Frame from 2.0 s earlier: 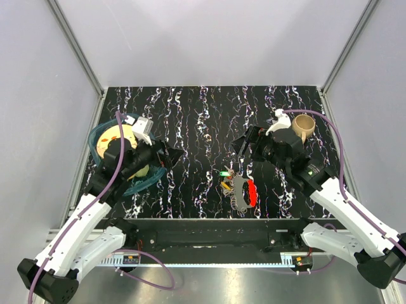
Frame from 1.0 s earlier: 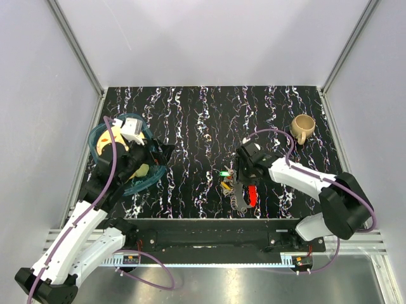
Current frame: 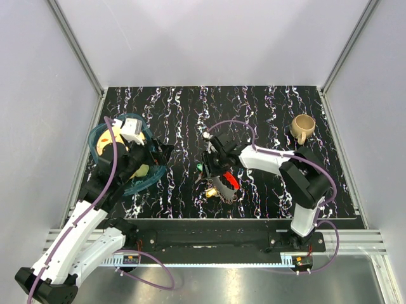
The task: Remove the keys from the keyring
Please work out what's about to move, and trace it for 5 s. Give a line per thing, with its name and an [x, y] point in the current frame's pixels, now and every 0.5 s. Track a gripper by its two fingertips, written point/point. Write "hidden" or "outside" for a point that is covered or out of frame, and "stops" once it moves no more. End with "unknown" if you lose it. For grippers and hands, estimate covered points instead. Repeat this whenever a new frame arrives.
metal key holder with red handle: [223, 184] [223, 184] [223, 184] [223, 184] [222, 184] [222, 184] [222, 184] [222, 183] [219, 181] [218, 177] [215, 172]
robot's left gripper: [153, 142]/[173, 145] [154, 143]/[174, 146] [154, 143]/[174, 147] [154, 144]/[174, 147] [153, 144]/[174, 148] [153, 152]/[173, 155] [149, 155]/[170, 157] [150, 155]/[170, 157] [158, 159]/[175, 160] [171, 153]/[185, 155] [196, 158]/[204, 161]
robot's right gripper: [203, 178]/[210, 176] [227, 176]/[237, 173] [230, 182]/[239, 178] [227, 181]/[234, 178] [229, 180]/[232, 178] [229, 171]/[232, 169] [223, 177]/[231, 172] [226, 176]/[230, 173] [223, 172]/[226, 170] [222, 167]/[225, 164] [219, 161]/[221, 159]

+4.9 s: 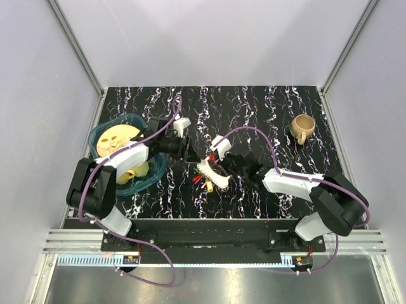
metal key holder with red handle: [215, 172] [213, 174] [213, 174] [212, 174] [212, 174] [208, 172] [203, 169] [201, 167] [200, 167] stops
key with green tag: [198, 169] [190, 171] [190, 171] [190, 171] [190, 171] [187, 169] [184, 168] [182, 168] [181, 168] [179, 167] [178, 167]
key with red tag: [197, 178] [196, 180] [196, 181] [196, 181] [196, 181] [194, 179] [191, 177] [190, 175] [189, 175] [187, 175] [184, 176]
key with yellow tag: [209, 186] [202, 185] [202, 185] [202, 185] [202, 185] [197, 184] [194, 183] [194, 182] [193, 182] [192, 182] [189, 182]
robot's left gripper: [193, 158]/[201, 161] [204, 164]/[209, 167] [178, 128]/[188, 130] [168, 136]/[180, 138] [169, 138]/[180, 139] [169, 138]/[180, 139] [171, 142]/[182, 143] [181, 156]/[191, 158] [190, 147]/[199, 155] [195, 145]/[200, 157] [196, 147]/[197, 159]
robot's right gripper: [219, 162]/[222, 159] [218, 160]/[220, 158] [213, 170]/[223, 167] [223, 181]/[233, 184] [219, 181]/[227, 184] [216, 179]/[220, 180] [215, 175]/[215, 175] [213, 173]/[213, 173] [211, 173]/[211, 173] [209, 171]/[209, 171] [208, 171]/[208, 171]

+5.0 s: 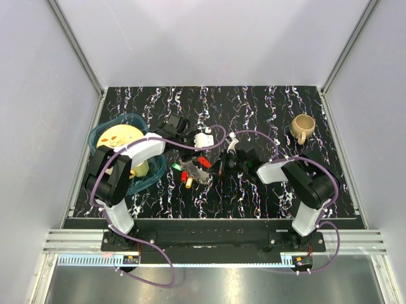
metal key holder with red handle: [197, 167] [197, 168] [197, 168] [197, 168] [198, 168] [200, 165] [207, 161] [210, 157] [206, 139] [206, 136] [207, 136]
key with green tag: [178, 167] [178, 167] [178, 167] [178, 167] [177, 165] [178, 165] [185, 164] [189, 166] [190, 156] [188, 153] [191, 158]
key with red tag: [184, 176] [184, 176] [184, 176] [184, 176] [183, 173] [183, 172] [187, 170] hidden [195, 154] [194, 153] [195, 157]
key with yellow tag: [189, 182] [189, 182] [189, 182] [189, 182] [188, 179] [189, 177] [199, 172] hidden [200, 153] [199, 151] hidden
robot's left gripper: [196, 147]/[197, 159] [182, 125]/[190, 134] [150, 104]/[166, 105] [150, 126]/[165, 124] [144, 127]/[160, 123] [139, 131]/[154, 127] [155, 138]/[168, 135] [174, 142]/[183, 139] [187, 141]/[193, 136] [198, 135]/[197, 129] [199, 132]/[199, 132]
robot's right gripper: [208, 171]/[208, 171] [206, 165]/[211, 166] [189, 164]/[196, 161] [190, 173]/[196, 169] [190, 169]/[191, 168] [191, 167]/[191, 167] [202, 160]/[202, 160] [205, 154]/[205, 154] [206, 142]/[206, 142] [206, 139]/[206, 139] [210, 147]/[210, 147]

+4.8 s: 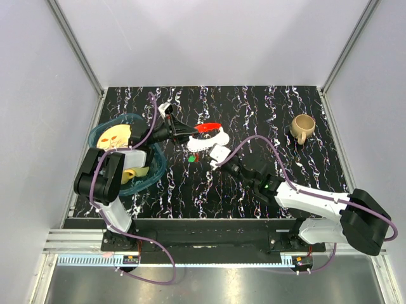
metal key holder with red handle: [208, 137] [205, 134] [201, 131] [204, 131] [205, 132] [205, 132] [204, 131] [202, 133] [201, 139] [198, 143] [196, 146]
key with red tag: [197, 157] [192, 157] [191, 151] [193, 156] [195, 160] [194, 154] [195, 152] [195, 154] [193, 163] stops
key with yellow tag: hidden hidden [202, 150] [205, 151] [207, 151] [208, 149] [205, 150] [206, 150] [209, 154] stops
robot's left gripper: [199, 132]/[198, 130] [199, 127]/[199, 127] [195, 126]/[195, 126] [194, 125]/[194, 125] [195, 125]/[195, 125] [194, 128]/[194, 128] [193, 127]/[193, 127] [190, 126]/[190, 126] [190, 138]/[190, 138] [187, 136]/[187, 136] [186, 143]/[186, 143]
robot's right gripper: [209, 148]/[209, 148] [208, 158]/[215, 148] [213, 160]/[223, 151] [210, 160]/[218, 152] [203, 154]/[211, 144] [205, 148]/[211, 141] [203, 147]/[209, 140] [204, 142]/[204, 142] [209, 154]/[209, 154] stops

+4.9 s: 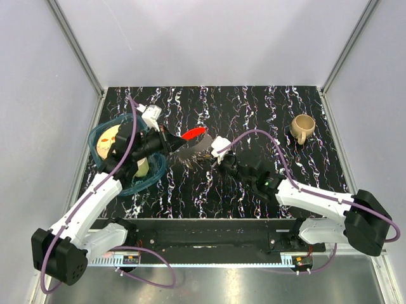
metal key holder with red handle: [195, 145] [202, 152] [196, 159] [198, 163] [201, 162] [206, 157] [211, 162] [210, 162] [213, 165] [215, 167] [216, 168]
key with green tag: [188, 163] [210, 172] [212, 172] hidden hidden [206, 185] [206, 189] [213, 190] [212, 193] [209, 193] [207, 193]
key with red tag: [190, 165] [213, 171] [216, 170] hidden hidden [211, 182] [211, 186] [217, 187] [216, 189] [213, 190] [210, 190]
key with yellow tag: [207, 156] [212, 162] [214, 159] [214, 159] [214, 158] [214, 157] [216, 159] [215, 159] [216, 160] [217, 163] [218, 165]
robot's left gripper: [186, 140]/[186, 140] [178, 145]/[182, 145] [181, 148]/[186, 154] [193, 155]/[196, 164] [198, 157]/[199, 168] [205, 159]/[206, 170] [208, 158]/[209, 167] [208, 159]/[209, 168] [211, 161]/[212, 169] [213, 163]/[214, 169] [214, 164]/[215, 168]
robot's right gripper: [207, 156]/[207, 156] [208, 151]/[208, 151] [211, 151]/[211, 151] [211, 153]/[211, 153] [212, 154]/[212, 154] [212, 155]/[212, 155] [213, 159]/[213, 159] [213, 160]/[213, 160] [213, 160]/[213, 160] [215, 162]/[215, 162] [215, 165]/[215, 165]

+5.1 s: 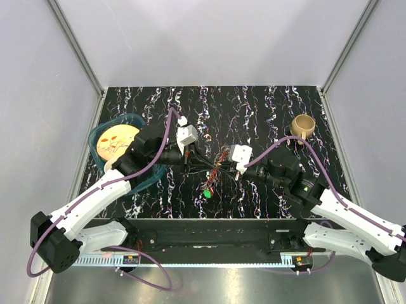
metal key holder with red handle: [216, 168] [212, 170] [209, 168] [210, 171] [211, 170] [207, 168] [206, 167] [205, 165] [205, 164] stops
key with green tag: [207, 193] [216, 194] [204, 194] [203, 197] [202, 198] [211, 196] [207, 197] [205, 194] [207, 192] [209, 190] [212, 188]
key with red tag: [211, 190] [218, 190] [207, 191] [207, 195] [206, 195] [215, 193] [211, 193] [209, 190] [210, 188] [212, 186] [216, 183]
key with yellow tag: [218, 165] [221, 167] [211, 180] [212, 179] [214, 174] [217, 171] [215, 168] [212, 164] [212, 162] [211, 159] [214, 155]
robot's left gripper: [214, 166]/[214, 167] [212, 168]/[212, 168] [207, 169]/[207, 169] [209, 171]/[209, 171] [211, 170]/[211, 170] [209, 168]/[209, 168] [207, 168]/[207, 168] stops
robot's right gripper: [215, 165]/[215, 165] [218, 168]/[218, 168] [219, 168]/[219, 168] [215, 183]/[219, 173] [210, 176]/[210, 175] [214, 172]/[214, 172] [213, 171]/[213, 171] [209, 167]/[209, 167] [209, 165]/[209, 165] [210, 165]/[210, 165] [213, 166]/[213, 166]

